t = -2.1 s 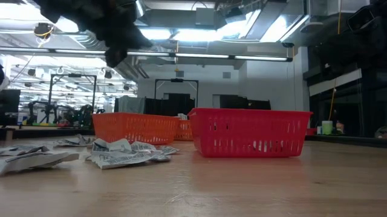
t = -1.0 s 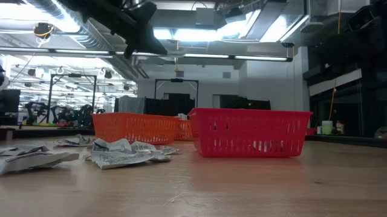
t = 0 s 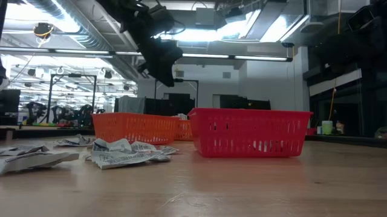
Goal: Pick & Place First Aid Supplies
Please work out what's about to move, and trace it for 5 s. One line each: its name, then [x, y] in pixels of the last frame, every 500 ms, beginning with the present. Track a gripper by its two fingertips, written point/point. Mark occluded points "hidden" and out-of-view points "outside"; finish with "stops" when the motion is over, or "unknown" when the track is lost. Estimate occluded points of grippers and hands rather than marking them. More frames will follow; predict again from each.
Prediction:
robot's left gripper: [170, 87]/[173, 86] [172, 76]/[176, 75] [169, 50]/[172, 49] [154, 30]/[155, 27] [106, 19]/[101, 12] [26, 11]/outside outside outside outside outside outside

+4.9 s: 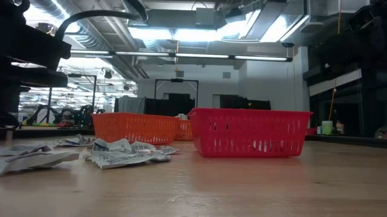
white paper packet: hidden [41, 43] [99, 38] [195, 30] [252, 25] hidden hidden hidden hidden hidden hidden
robot's left gripper: outside outside outside outside [259, 28]/[260, 28] [252, 57]/[255, 54] [245, 56]/[255, 39] outside [59, 48]/[49, 34] [43, 77]/[17, 69] [70, 113]/[47, 112]

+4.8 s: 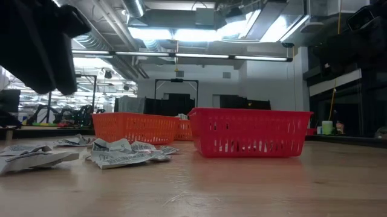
white paper packet: [35, 162] [35, 162] [35, 162] [35, 162] [34, 144] [82, 79] hidden hidden hidden [250, 69] hidden
robot's left gripper: [72, 97]/[51, 96] [64, 128]/[43, 131] [69, 139]/[48, 144] [57, 168]/[42, 174] [21, 166]/[21, 166] [77, 42]/[77, 41] outside outside outside [246, 85]/[246, 85] [242, 89]/[244, 82]

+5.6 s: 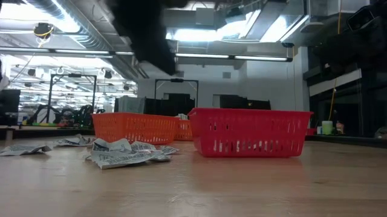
orange plastic basket: [135, 128] [135, 128] [135, 128] [135, 128] [135, 128] [148, 129] [157, 129] stops
robot's left gripper: [174, 75]/[173, 70] [97, 78]/[93, 77] [75, 87]/[78, 82] [68, 122]/[80, 114] [73, 128]/[86, 121] [102, 124]/[114, 116] [107, 118]/[116, 109] [108, 101]/[103, 98] [89, 118]/[78, 120] [91, 129]/[80, 133] [92, 132]/[80, 135]

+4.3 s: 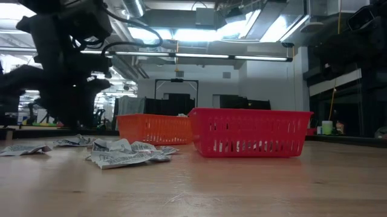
orange plastic basket: [157, 129] [157, 129] [157, 129] [157, 129] [157, 129] [161, 129] [164, 129] stops
white printed packet: [83, 140] [82, 141] [82, 141] [89, 137] [109, 127] hidden hidden hidden hidden hidden hidden
robot's left gripper: [90, 129]/[79, 132] [92, 131]/[79, 134] [91, 139]/[77, 142] [89, 140]/[88, 140] [115, 120]/[115, 120] [157, 73]/[157, 73] [172, 71]/[172, 70] [170, 68]/[169, 63] [101, 80]/[91, 74] [70, 102]/[60, 102] [77, 119]/[68, 122]

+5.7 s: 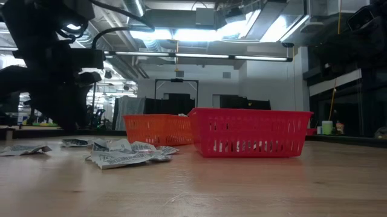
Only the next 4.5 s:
white printed packet: [75, 143] [79, 137] [83, 131] [82, 132] [77, 138] [72, 144] stops
robot's left gripper: [86, 128]/[77, 133] [91, 140]/[83, 146] [82, 142]/[82, 142] [96, 114]/[96, 114] [82, 141]/[82, 141] [76, 135]/[74, 135] [65, 137]/[65, 137] [64, 140]/[55, 143] [60, 147]/[56, 148] [41, 139]/[41, 139]

